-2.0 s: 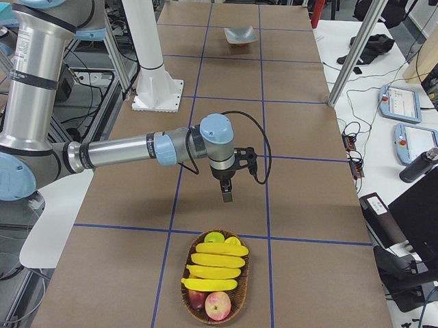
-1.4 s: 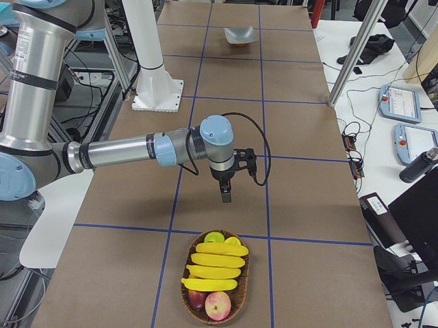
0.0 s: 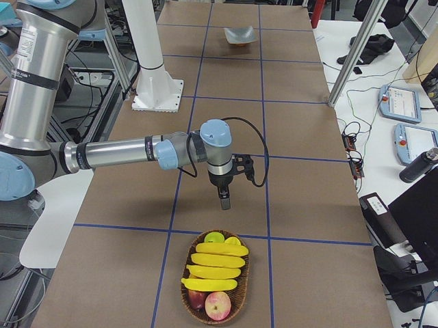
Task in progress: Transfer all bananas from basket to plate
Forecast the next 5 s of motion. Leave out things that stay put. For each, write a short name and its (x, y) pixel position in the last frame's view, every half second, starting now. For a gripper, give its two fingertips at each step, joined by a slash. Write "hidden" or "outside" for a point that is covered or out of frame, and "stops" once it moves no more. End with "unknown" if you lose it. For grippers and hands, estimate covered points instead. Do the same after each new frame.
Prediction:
robot's right gripper: (222, 187)/(226, 208) (229, 201)/(233, 221) (234, 212)/(239, 232) (233, 218)/(239, 238) (236, 225)/(244, 242) (234, 232)/(243, 249) (233, 238)/(242, 254) (232, 241)/(241, 257) (233, 247)/(239, 257) (234, 247)/(240, 256) (238, 244)/(244, 253)

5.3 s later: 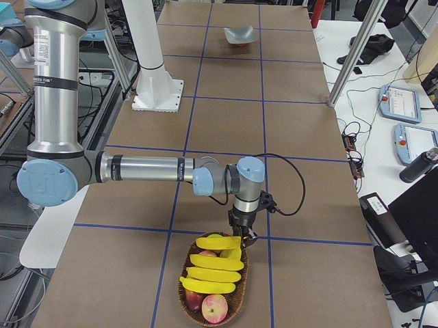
yellow banana: (221, 243) (232, 209) (242, 175) (243, 146) (241, 118) (239, 92) (240, 85) (241, 77) (241, 71) (241, 68) (241, 65)
robot's left gripper: outside outside outside (252, 1)/(251, 3) (256, 15)/(253, 15) (249, 32)/(243, 31) (240, 46)/(233, 45) (238, 55)/(231, 53) (237, 57)/(229, 55) (234, 60)/(227, 58) (233, 62)/(225, 60)
robot's right gripper: (236, 238)/(243, 247) (241, 210)/(247, 220) (255, 173)/(259, 182) (254, 127)/(257, 134) (249, 102)/(251, 109) (249, 91)/(251, 98) (251, 84)/(252, 90) (250, 76)/(251, 83) (249, 71)/(250, 78) (249, 68)/(250, 74) (249, 65)/(250, 71)

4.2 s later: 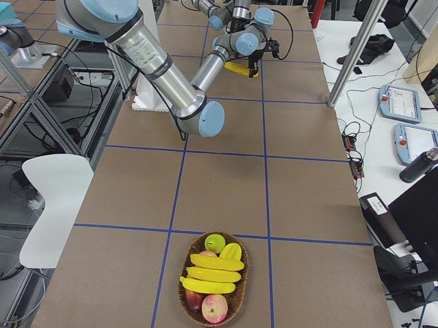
yellow banana: (241, 69) (241, 66) (241, 64) (241, 65) (241, 65) (241, 60) (242, 46) (243, 32) (244, 26) (244, 21) (244, 24)
robot's left gripper: (235, 58)/(228, 56) (234, 62)/(227, 59) (232, 63)/(225, 61) (230, 65)/(225, 63) (229, 65)/(226, 64) (229, 63)/(226, 62) (229, 52)/(227, 52) (235, 35)/(234, 35) (238, 23)/(237, 25) (239, 23)/(239, 26) (239, 28)/(239, 30)
robot's right gripper: (249, 70)/(250, 76) (249, 67)/(250, 73) (249, 65)/(250, 71) (248, 64)/(249, 71) (247, 61)/(249, 70) (249, 59)/(252, 73) (251, 75)/(254, 90) (255, 96)/(256, 111) (256, 109)/(256, 125) (255, 114)/(255, 130) (255, 116)/(254, 132)

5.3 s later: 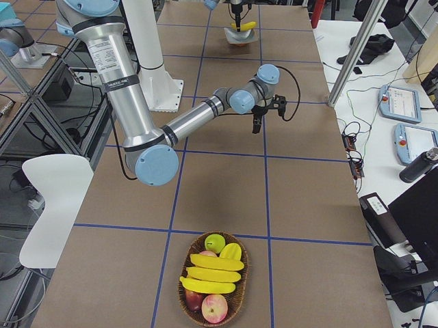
robot's left gripper: (238, 28)/(238, 31) (238, 28)/(238, 31) (238, 28)/(237, 31) (238, 27)/(237, 31) (238, 27)/(237, 31) (241, 24)/(239, 28) (242, 21)/(241, 24) (242, 20)/(241, 23) (240, 18)/(239, 21) stops
robot's right gripper: (255, 117)/(254, 132) (255, 117)/(254, 132) (255, 117)/(254, 132) (257, 116)/(256, 132) (259, 119)/(258, 135) (258, 136)/(258, 153) (248, 179)/(248, 200) (232, 219)/(230, 244) (221, 235)/(218, 261) (221, 238)/(220, 263) (218, 243)/(219, 267)

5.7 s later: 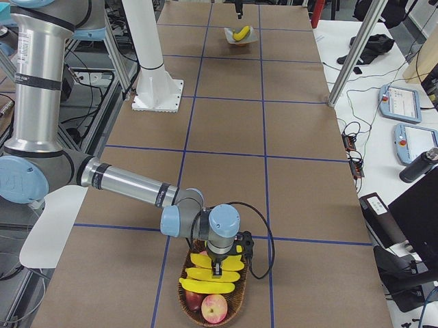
yellow banana: (217, 262) (221, 259) (226, 254) (237, 232) (250, 185) (251, 141) (246, 103) (244, 87) (243, 78) (242, 70) (242, 68)
robot's left gripper: (241, 15)/(239, 19) (241, 15)/(239, 19) (241, 15)/(239, 19) (241, 16)/(240, 19) (242, 18)/(242, 20) (249, 23)/(252, 22) (246, 40)/(251, 39) (242, 49)/(249, 47) (240, 56)/(249, 54) (243, 60)/(253, 56) (244, 63)/(254, 59)
robot's right gripper: (215, 253)/(215, 272) (218, 256)/(218, 267) (224, 248)/(225, 259) (237, 222)/(239, 233) (252, 179)/(254, 189) (253, 126)/(256, 134) (246, 95)/(248, 102) (241, 79)/(242, 86) (239, 70)/(240, 77) (239, 67)/(240, 74) (239, 64)/(240, 72)

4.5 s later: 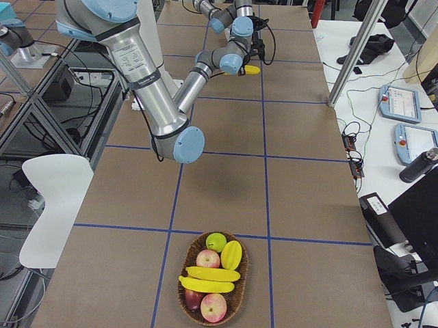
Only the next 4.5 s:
yellow banana: (242, 70) (242, 68) (242, 67) (242, 65) (240, 63) (239, 62) (239, 61) (239, 60) (239, 53) (239, 39)
robot's left gripper: (243, 60)/(253, 56) (244, 63)/(254, 59) (243, 65)/(252, 61) (242, 67)/(251, 62) (242, 67)/(251, 63) (242, 67)/(250, 64) (243, 68)/(248, 66) (243, 66)/(247, 64) (245, 46)/(249, 45) (247, 37)/(251, 37)
robot's right gripper: (239, 67)/(240, 74) (239, 64)/(240, 72) (238, 63)/(239, 70) (238, 61)/(239, 69) (235, 60)/(236, 67) (234, 59)/(235, 66) (234, 56)/(235, 67) (233, 54)/(235, 71) (239, 69)/(239, 87) (242, 84)/(241, 102)

